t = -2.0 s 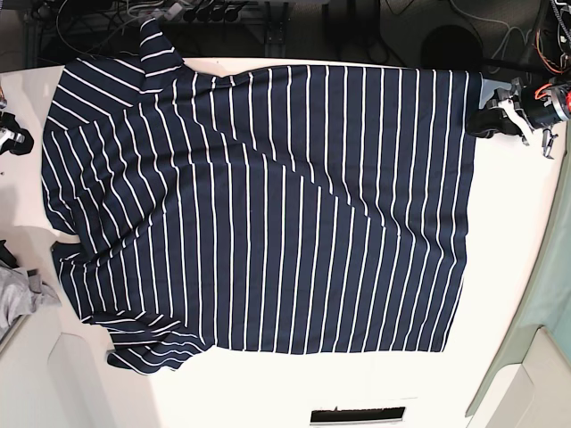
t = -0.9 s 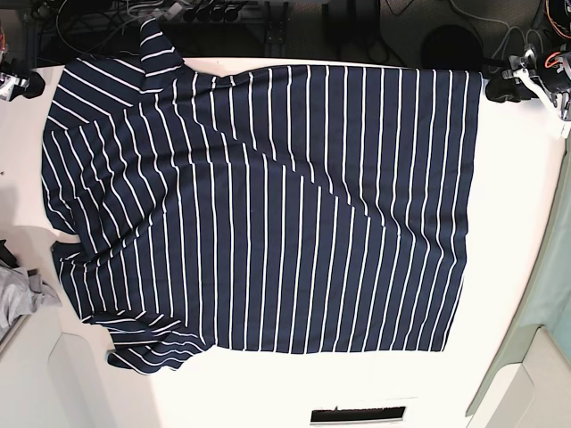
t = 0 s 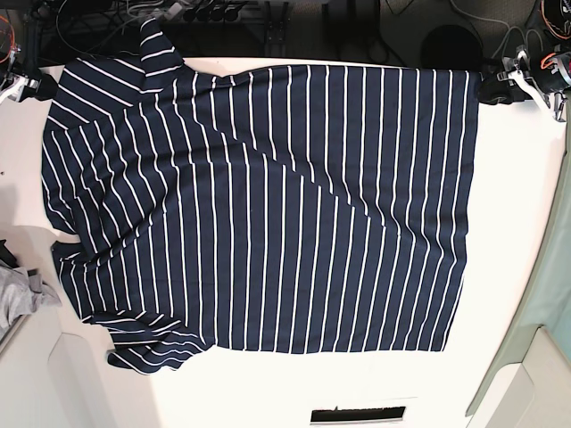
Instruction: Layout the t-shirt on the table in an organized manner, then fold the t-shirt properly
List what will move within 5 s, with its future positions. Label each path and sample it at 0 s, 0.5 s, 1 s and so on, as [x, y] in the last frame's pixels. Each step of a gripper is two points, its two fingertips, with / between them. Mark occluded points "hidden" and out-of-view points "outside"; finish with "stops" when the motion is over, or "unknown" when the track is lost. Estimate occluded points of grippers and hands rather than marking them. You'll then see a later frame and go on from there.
navy striped t-shirt: [258, 205] [258, 205] [258, 205] [258, 206] [257, 205] [255, 202] [256, 204] [253, 214] [250, 235] [248, 243] [247, 243]
robot's left gripper: [486, 93]/[471, 91] [485, 93]/[470, 91] [478, 91]/[463, 89] [463, 89]/[449, 87] [453, 87]/[452, 86] [473, 112]/[472, 112] [478, 112]/[477, 112] [499, 140]/[498, 139] [475, 164]/[474, 164] [456, 175]/[455, 175] [456, 173]/[455, 173]
robot's right gripper: [53, 97]/[45, 94] [69, 92]/[61, 90] [75, 90]/[67, 89] [83, 90]/[76, 88] [88, 87]/[87, 87] [78, 72]/[77, 72] [66, 84]/[65, 84] [54, 145]/[53, 145] [52, 195]/[52, 195] [74, 210]/[61, 206] [58, 154]/[47, 149]

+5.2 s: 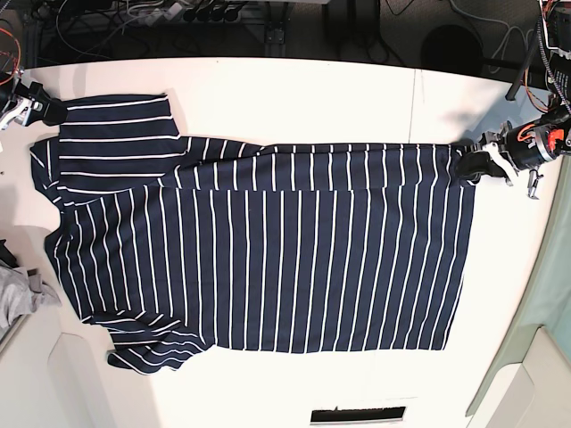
robot's left gripper: [453, 175]/[452, 175] [453, 176]/[452, 176] [453, 176]/[452, 176] [465, 211]/[464, 211] [467, 210]/[466, 209] [479, 214]/[464, 211] [501, 207]/[488, 207] [494, 194]/[475, 194] [498, 195]/[479, 195] [481, 189]/[463, 194] [461, 189]/[455, 190]
robot's right gripper: [61, 124]/[50, 119] [93, 122]/[81, 119] [103, 126]/[102, 126] [86, 215]/[85, 215] [101, 223]/[85, 220] [62, 232]/[47, 225] [49, 188]/[29, 180] [51, 177]/[30, 166] [79, 182]/[60, 168] [87, 184]/[69, 170] [87, 182]/[70, 169]

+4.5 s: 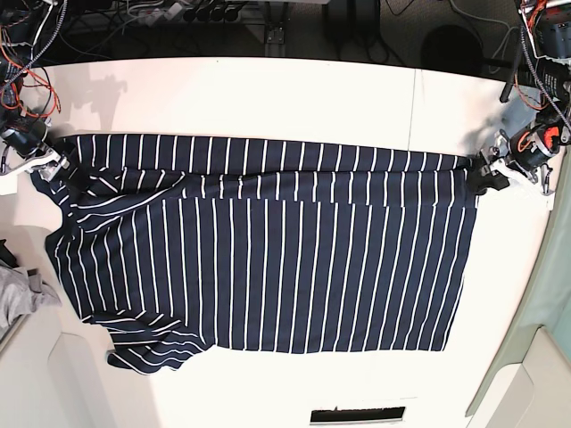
navy striped t-shirt: [252, 247] [254, 239] [256, 231] [251, 218] [246, 204] [244, 201] [244, 200] [244, 199] stops
robot's left gripper: [481, 189]/[463, 194] [461, 189]/[455, 190] [467, 163]/[465, 163] [470, 137]/[468, 137] [476, 138]/[468, 137] [471, 161]/[462, 158] [478, 165]/[470, 162] [485, 190]/[476, 187] [468, 189]/[459, 185] [449, 181]/[439, 176] [450, 186]/[441, 180]
robot's right gripper: [87, 184]/[69, 170] [87, 182]/[70, 169] [76, 154]/[75, 153] [61, 123]/[60, 122] [46, 130]/[39, 123] [3, 191]/outside [36, 298]/[23, 292] [104, 269]/[91, 263] [94, 282]/[80, 277] [110, 234]/[98, 230] [117, 187]/[104, 186]

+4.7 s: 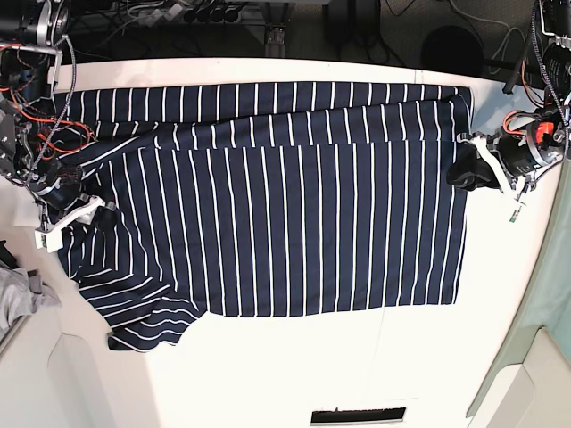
navy striped t-shirt: [244, 198] [245, 193] [246, 187] [246, 183] [247, 183] [248, 183] [248, 183] [248, 183] [246, 183] [249, 184] [244, 187]
robot's left gripper: [450, 185]/[440, 180] [450, 186]/[441, 180] [450, 184]/[440, 179] [448, 176]/[438, 171] [453, 180]/[443, 176] [475, 239]/[453, 232] [466, 256]/[447, 263] [441, 264]/[421, 271] [419, 271]/[417, 272] [439, 283]/[438, 283] [435, 294]/[434, 294]
robot's right gripper: [115, 215]/[102, 212] [113, 183]/[99, 182] [66, 258]/[53, 252] [73, 266]/[58, 255] [81, 267]/[76, 263] [96, 261]/[96, 261] [96, 243]/[96, 242] [96, 242]/[96, 242] [96, 242]/[96, 242] [96, 242]/[96, 242] [71, 248]/[71, 247]

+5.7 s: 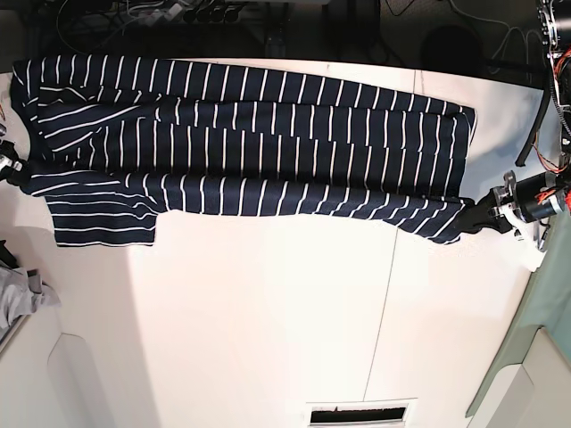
navy striped t-shirt: [231, 146] [227, 142] [227, 141] [227, 141] [227, 141] [227, 141] [228, 141] [230, 139] [234, 133] stops
robot's left gripper: [453, 226]/[452, 226] [440, 187]/[439, 187] [443, 170]/[442, 170] [442, 176]/[438, 176] [442, 176]/[438, 176] [442, 176]/[438, 176] [442, 176]/[438, 176] [443, 172]/[438, 172] [443, 172]/[439, 172] [443, 173]/[439, 173] [479, 193]/[470, 194]
robot's right gripper: [27, 187]/[26, 187] [23, 186]/[23, 186] [24, 184]/[24, 184] [27, 183]/[27, 183] [13, 216]/outside [52, 237]/[29, 224] [85, 229]/[82, 228] [74, 217]/[73, 217] [55, 167]/[54, 167] [76, 138]/[63, 136] [23, 161]/[8, 155]

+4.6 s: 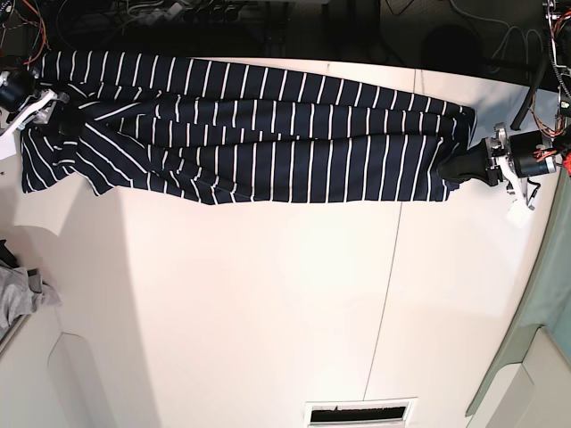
robot's left gripper: [445, 173]/[438, 173] [479, 193]/[470, 194] [478, 182]/[467, 184] [482, 175]/[468, 176] [474, 170]/[459, 170] [481, 186]/[466, 186] [456, 180]/[439, 174] [454, 167]/[433, 159] [463, 161]/[441, 154] [455, 150]/[434, 144] [411, 142]/[408, 141]
robot's right gripper: [78, 138]/[60, 136] [18, 165]/[9, 161] [63, 181]/[63, 181] [108, 157]/[108, 157] [107, 157]/[107, 157] [107, 157]/[107, 157] [107, 157]/[107, 157] [107, 157]/[107, 157] [107, 162]/[107, 162] stops

